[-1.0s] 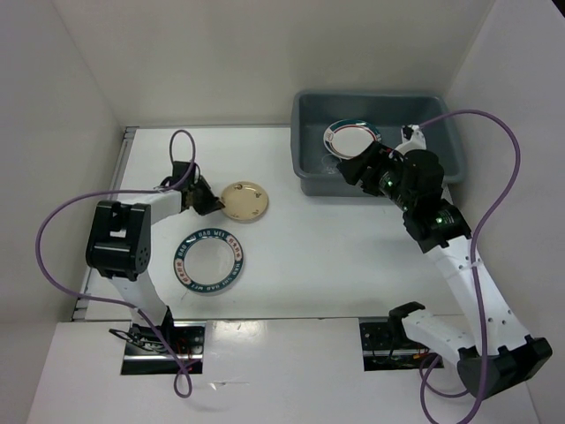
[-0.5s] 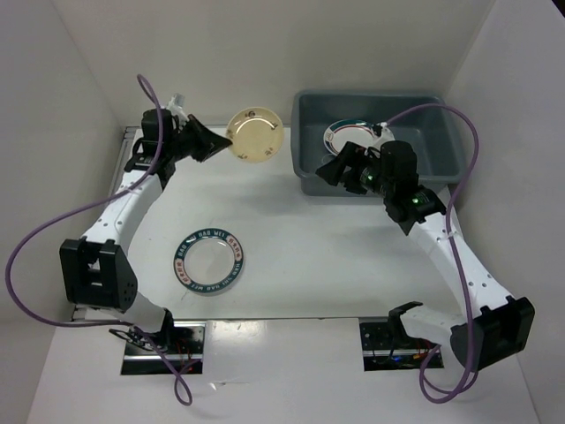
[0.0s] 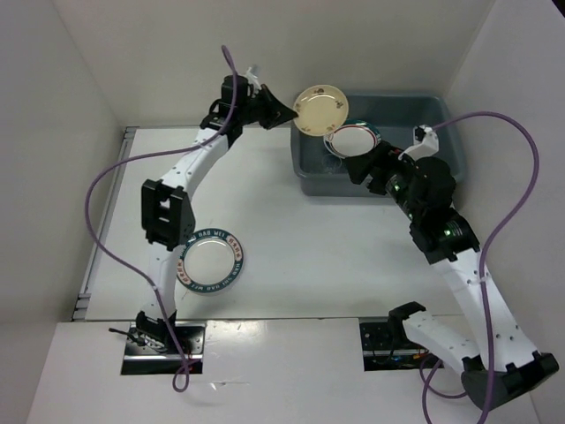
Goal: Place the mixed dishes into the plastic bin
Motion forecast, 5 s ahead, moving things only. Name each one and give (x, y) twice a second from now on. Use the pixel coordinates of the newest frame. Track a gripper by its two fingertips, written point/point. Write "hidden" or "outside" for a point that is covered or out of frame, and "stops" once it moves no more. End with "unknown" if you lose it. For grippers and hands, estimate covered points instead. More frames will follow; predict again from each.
small beige patterned plate: (320, 110) (339, 130) (350, 142) (354, 143) (355, 165) stops
white plate with lettered green rim: (208, 261) (208, 261) (208, 261) (208, 261) (208, 261) (208, 261) (208, 261) (208, 261) (212, 256) (222, 243) (305, 160)
robot's left gripper: (297, 115)/(297, 115) (320, 138)/(320, 138) (329, 145)/(329, 145) (336, 141)/(336, 141) (334, 141)/(342, 140) (329, 112)/(349, 109) (172, 149)/(191, 134) (186, 219)/(207, 206) (185, 221)/(207, 209) (182, 225)/(205, 213) (169, 217)/(193, 202)
robot's right gripper: (346, 158)/(367, 165) (361, 179)/(382, 188) (364, 199)/(382, 209) (362, 204)/(379, 214) (362, 208)/(379, 218) (358, 210)/(376, 218) (315, 233)/(332, 233) (267, 257)/(284, 255) (240, 252)/(255, 251) (237, 247)/(237, 247) (330, 135)/(330, 135)

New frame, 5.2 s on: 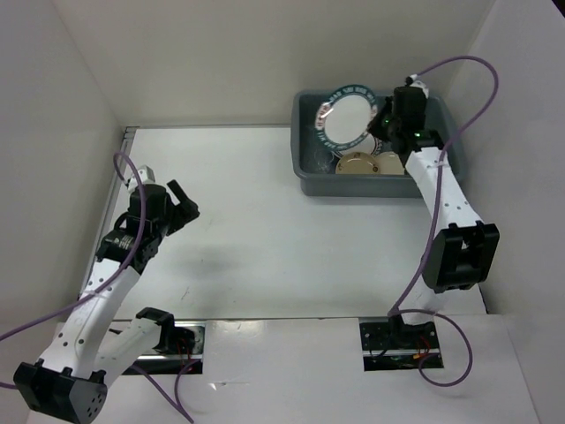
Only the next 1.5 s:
white plate with lettered green rim: (347, 117) (372, 136) (365, 139) (355, 144)
robot's left gripper: (171, 219)/(195, 205) (187, 233)/(210, 219) stops
robot's right gripper: (369, 125)/(369, 125) (394, 145)/(394, 145) (384, 144)/(390, 149) (393, 122)/(416, 137)

